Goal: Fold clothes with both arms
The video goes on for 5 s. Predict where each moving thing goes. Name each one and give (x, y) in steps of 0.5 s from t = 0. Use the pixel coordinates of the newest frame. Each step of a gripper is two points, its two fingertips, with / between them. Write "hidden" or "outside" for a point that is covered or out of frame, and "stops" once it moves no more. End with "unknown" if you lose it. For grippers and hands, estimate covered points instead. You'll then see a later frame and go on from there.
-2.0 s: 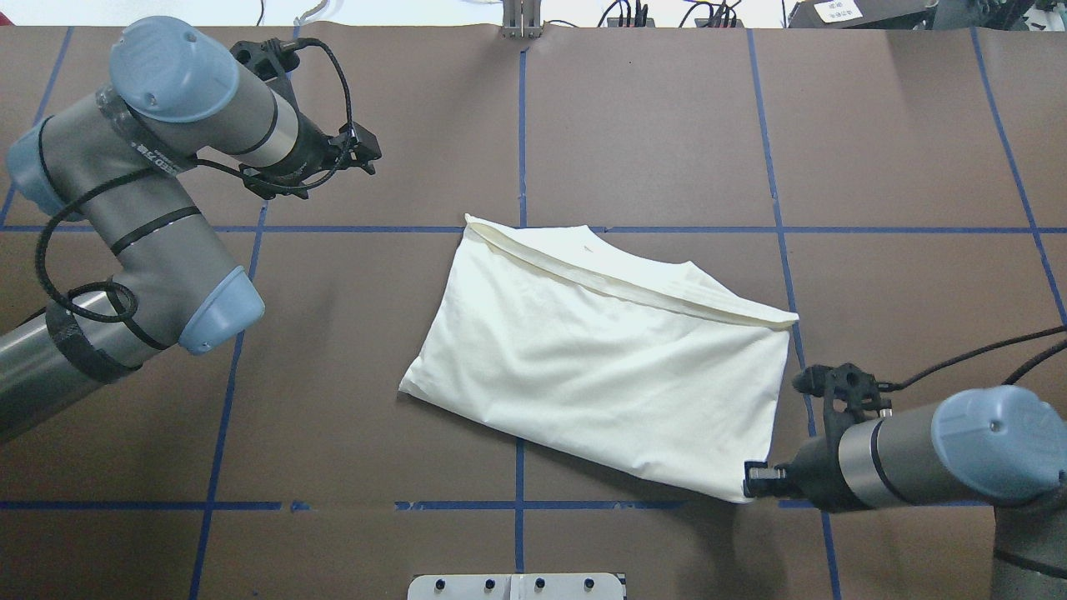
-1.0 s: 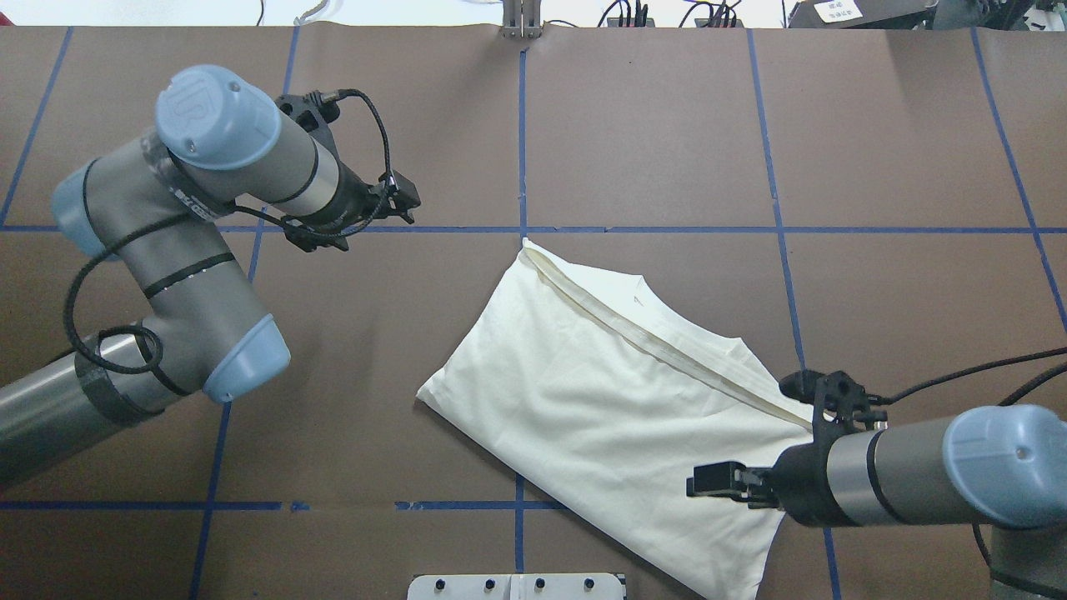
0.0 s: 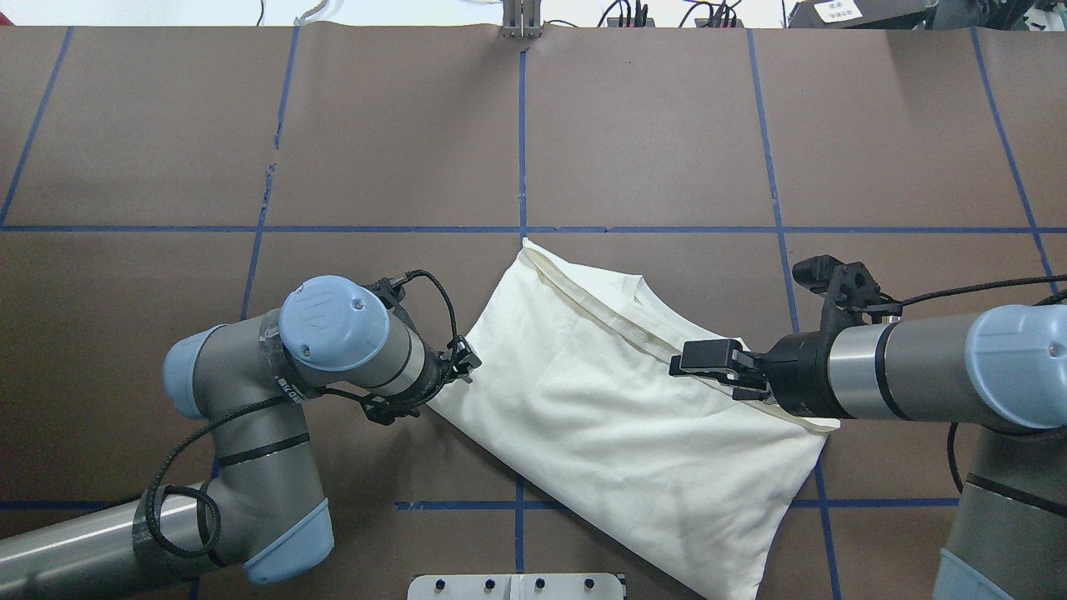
cream folded T-shirt: (630, 418) (630, 418) (630, 418) (606, 400) (544, 342) (518, 303) stops
robot's left gripper: (417, 407)/(466, 376) (411, 405)/(453, 379) (427, 395)/(435, 390) (412, 340)/(414, 338) (397, 208)/(400, 207) (429, 143)/(432, 142) (421, 139)/(441, 131) (369, 142)/(426, 129) (322, 169)/(386, 155) (307, 188)/(373, 174) (307, 192)/(373, 178)
robot's right gripper: (673, 367)/(730, 389) (672, 366)/(730, 388) (673, 366)/(730, 388) (675, 365)/(732, 387) (678, 361)/(735, 383) (680, 356)/(738, 378) (682, 356)/(739, 379) (677, 361)/(738, 376) (596, 376)/(661, 381) (566, 409)/(629, 408) (580, 419)/(642, 415)

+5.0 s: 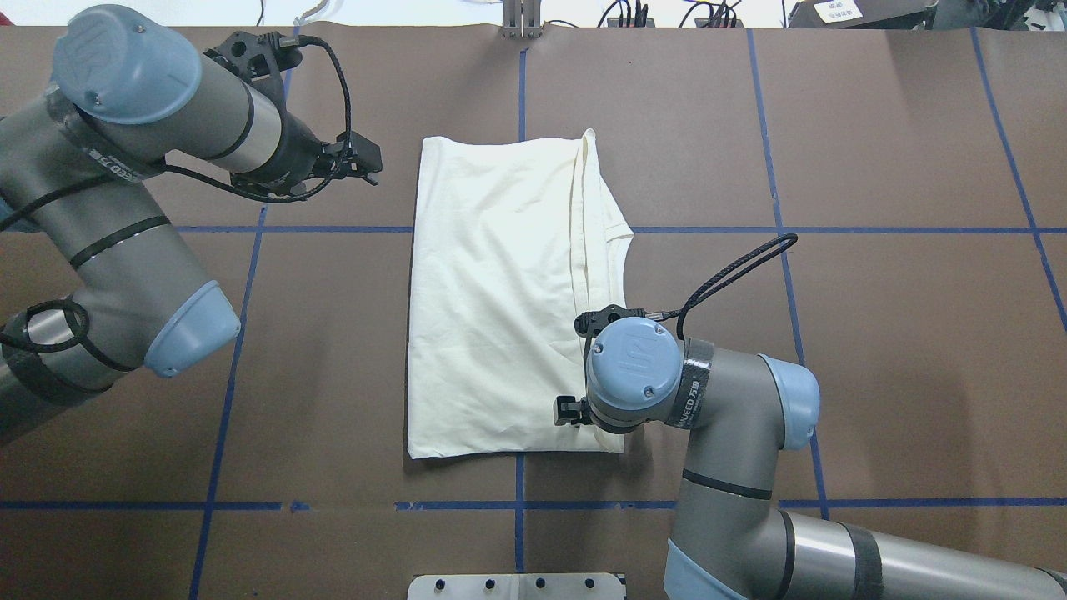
robot's left gripper: (307, 191)/(373, 178) (310, 196)/(375, 183) (318, 206)/(383, 193) (327, 216)/(391, 204) (326, 217)/(391, 205) (326, 217)/(390, 205) (327, 219)/(392, 207) (330, 221)/(395, 209) (336, 226)/(400, 214) (351, 247)/(415, 231) (407, 367)/(465, 335)
robot's right gripper: (579, 419)/(642, 415) (592, 420)/(655, 414) (609, 413)/(672, 406) (658, 391)/(721, 382) (621, 368)/(685, 358) (589, 380)/(651, 369) (598, 389)/(659, 378) (612, 379)/(674, 368) (644, 365)/(706, 355) (625, 330)/(690, 324) (586, 321)/(653, 324)

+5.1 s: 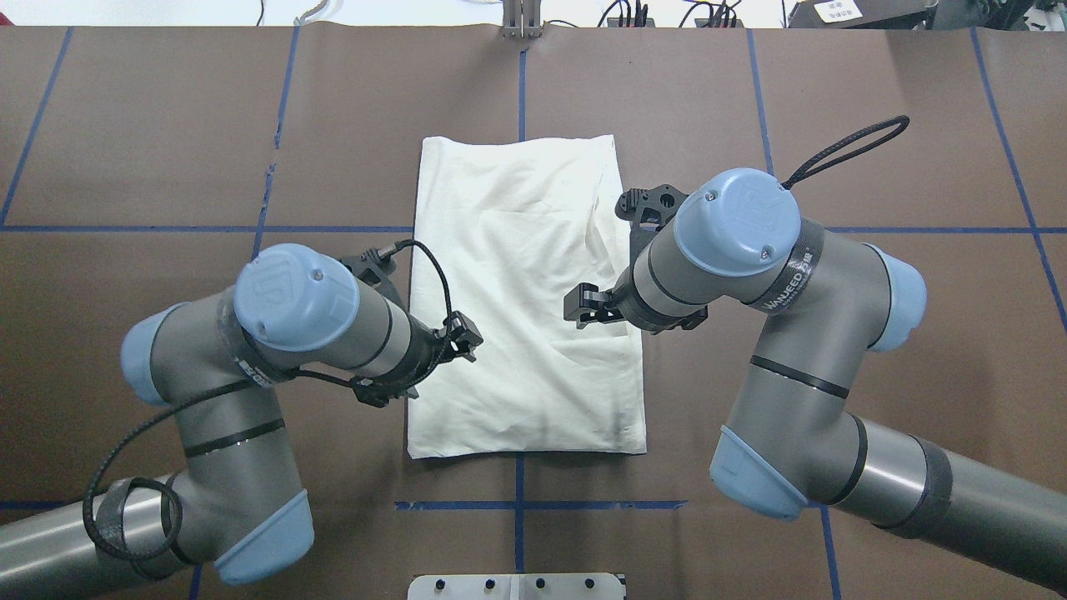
robot's left gripper: (414, 389)/(468, 355) (402, 443)/(445, 413) (406, 462)/(441, 437) (409, 461)/(439, 440) (421, 452)/(426, 448) (420, 455)/(421, 454) (422, 464)/(424, 463) stops
robot's right gripper: (582, 322)/(648, 327) (571, 333)/(638, 342) (570, 335)/(637, 344) (571, 336)/(638, 344) (571, 336)/(638, 344) (564, 353)/(631, 365) (551, 412)/(611, 445) (568, 440)/(621, 480) (579, 431)/(631, 471) (579, 434)/(631, 474) (577, 440)/(627, 478)

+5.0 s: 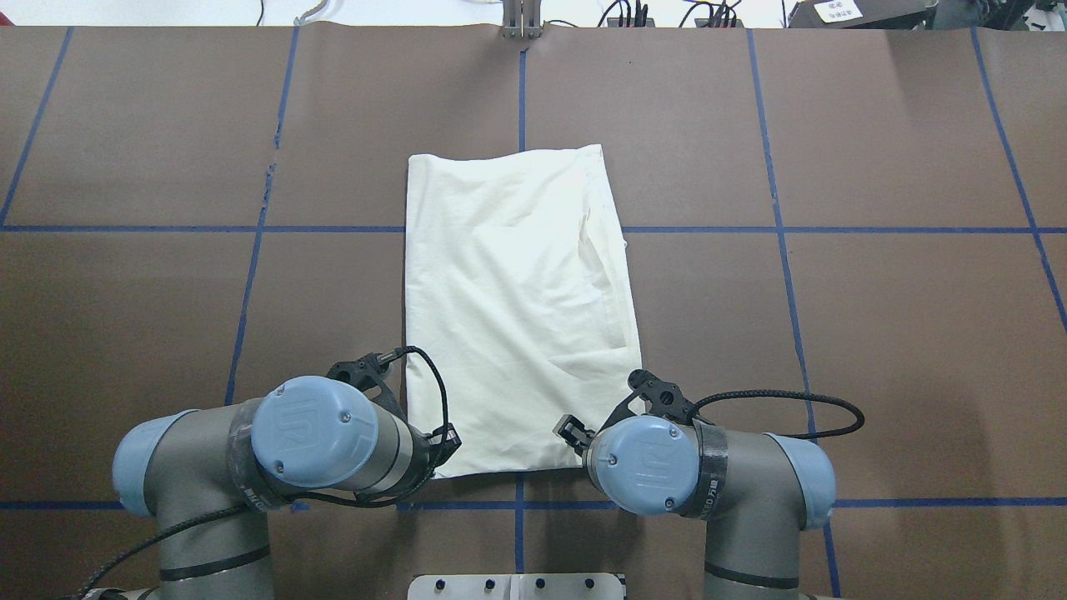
cream folded T-shirt: (518, 315) (518, 315) (518, 315) (514, 336) (510, 357) (508, 353) (507, 309) (506, 294) (505, 279) (501, 253) (500, 252)
robot's left gripper: (427, 469)/(428, 468) (427, 469)/(429, 468) (428, 470)/(430, 469) (425, 471)/(427, 470) (413, 515)/(415, 514) (413, 504)/(415, 503) (410, 356)/(412, 355) (413, 243)/(415, 242) (406, 220)/(407, 219) (396, 189)/(407, 184) (331, 153)/(380, 128)
robot's right gripper: (576, 440)/(627, 478) (579, 442)/(620, 473) (594, 446)/(595, 447) (583, 442)/(585, 443) (589, 488)/(590, 489) (587, 461)/(588, 462) (581, 327)/(582, 328) (564, 226)/(565, 227) (562, 207)/(563, 208) (565, 167)/(593, 187) (586, 125)/(636, 159)

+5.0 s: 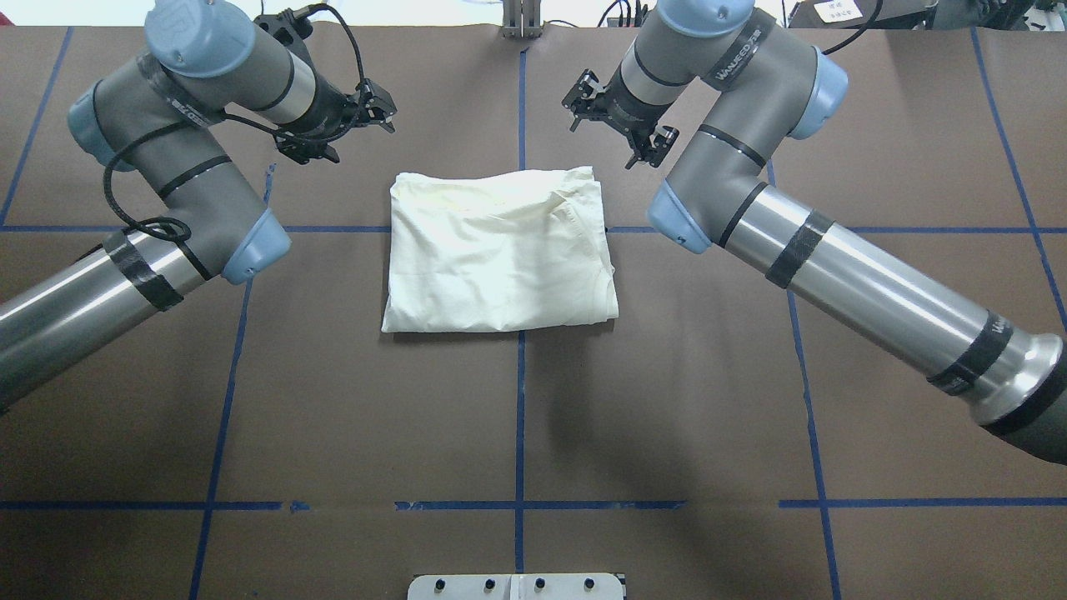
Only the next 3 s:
robot's left gripper: (338, 154)/(384, 130) (164, 118)/(222, 107) outside outside outside outside outside
robot's right gripper: (580, 128)/(631, 162) (744, 104)/(807, 119) (1015, 139)/outside outside outside stops

